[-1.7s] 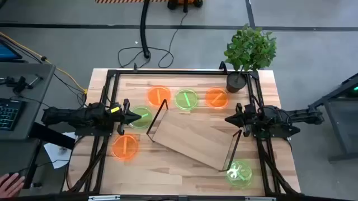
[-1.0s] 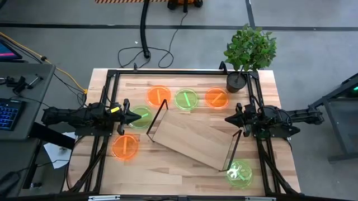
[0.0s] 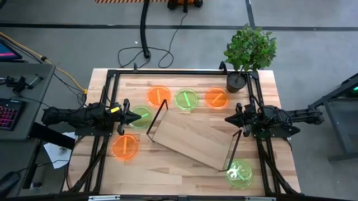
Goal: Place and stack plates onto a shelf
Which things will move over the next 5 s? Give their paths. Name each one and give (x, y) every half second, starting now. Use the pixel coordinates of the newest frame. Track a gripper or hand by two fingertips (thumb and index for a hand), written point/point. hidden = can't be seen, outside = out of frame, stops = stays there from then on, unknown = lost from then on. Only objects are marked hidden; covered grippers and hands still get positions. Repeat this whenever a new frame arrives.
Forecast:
robot's right gripper: (225, 120)/(225, 120) (225, 120)/(225, 120) (225, 120)/(225, 120) (225, 120)/(225, 120) (232, 102)/(232, 102) (221, 94)/(221, 94) (225, 103)/(229, 105) (223, 100)/(228, 101) (225, 98)/(231, 98) (229, 101)/(235, 102) (229, 101)/(232, 102)

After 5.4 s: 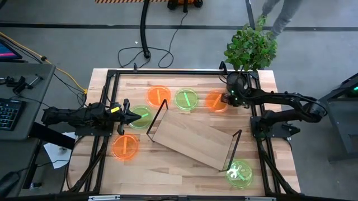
orange plate: (216, 101) (211, 106) (208, 117) (211, 136) (215, 145) stops
robot's right gripper: (227, 103)/(227, 103) (222, 102)/(222, 102) (218, 109)/(218, 109) (218, 127)/(218, 127) (220, 133)/(220, 133) (220, 133)/(220, 133) (216, 132)/(218, 129) (216, 118)/(219, 115) (205, 105)/(210, 105) (197, 102)/(201, 103) (195, 101)/(198, 102)

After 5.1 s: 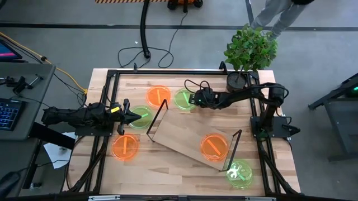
green plate: (185, 99) (188, 101) (191, 109) (183, 124) (177, 131) stops
hand on the right: outside outside outside (290, 3)/(279, 11) (294, 2)/(283, 12) (297, 3)/(285, 12) (298, 4)/(285, 13) (296, 6)/(287, 13) (286, 8)/(282, 9) outside outside
robot's left gripper: (141, 117)/(141, 117) (141, 117)/(141, 117) (141, 117)/(141, 117) (141, 117)/(141, 117) (141, 117)/(141, 117) (141, 117)/(141, 117) (141, 117)/(141, 117) (141, 117)/(141, 117) (135, 110)/(135, 110) (134, 81)/(134, 81) (144, 85)/(147, 85)
robot's right gripper: (196, 101)/(198, 101) (198, 95)/(198, 95) (203, 101)/(203, 101) (191, 115)/(191, 115) (183, 121)/(183, 121) (185, 121)/(185, 121) (192, 115)/(195, 113) (201, 104)/(204, 100) (213, 106)/(216, 103) (215, 99)/(216, 97) (215, 99)/(216, 97)

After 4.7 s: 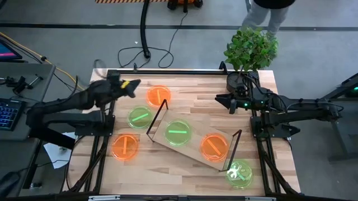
orange plate: (158, 96) (158, 96) (158, 96) (158, 96) (159, 94) (167, 88) (185, 91) (199, 113) (209, 135) (213, 143) (213, 147)
robot's left gripper: (141, 80)/(141, 80) (141, 89)/(146, 89) (144, 95)/(149, 94) (146, 96)/(150, 96) (150, 96)/(150, 96) (147, 73)/(147, 73) (167, 75)/(167, 75) (191, 108)/(191, 108) (201, 128)/(201, 128) (206, 131)/(206, 131) (207, 135)/(207, 135)
robot's right gripper: (215, 99)/(216, 97) (215, 99)/(216, 97) (215, 99)/(216, 97) (215, 99)/(216, 97) (215, 99)/(216, 97) (215, 99)/(216, 97) (216, 94)/(216, 92) (222, 83)/(222, 80) stops

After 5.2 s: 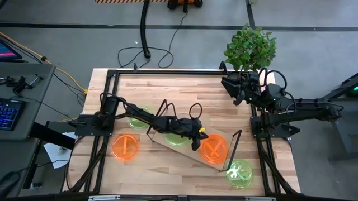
robot's left gripper: (208, 137)/(208, 137) (207, 136)/(207, 136) (206, 131)/(206, 135) (201, 97)/(201, 100) (169, 75)/(170, 80) (149, 75)/(148, 79) (148, 73)/(148, 77) stops
robot's right gripper: (221, 81)/(222, 79) (221, 82)/(222, 79) (221, 82)/(222, 79) (221, 88)/(221, 84) (220, 95)/(219, 92) (220, 100)/(219, 97) (237, 152)/(237, 152) (245, 170)/(245, 170) (231, 159)/(231, 159) (225, 155)/(225, 155) (233, 159)/(233, 159)

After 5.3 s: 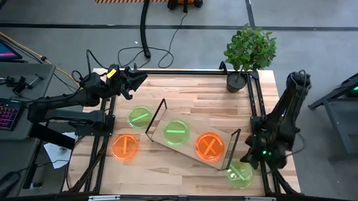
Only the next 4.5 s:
robot's left gripper: (147, 71)/(147, 74) (147, 71)/(147, 74) (147, 71)/(147, 75) (147, 72)/(148, 75) (149, 74)/(149, 78) (151, 78)/(151, 81) (142, 90)/(145, 92) (134, 103)/(139, 105) (132, 108)/(138, 110) (134, 109)/(138, 111)
robot's right gripper: (241, 161)/(241, 161) (236, 121)/(236, 121) (226, 107)/(226, 107) (224, 104)/(224, 102) (221, 105)/(222, 99) (216, 99)/(219, 92) (214, 102)/(217, 96) stops

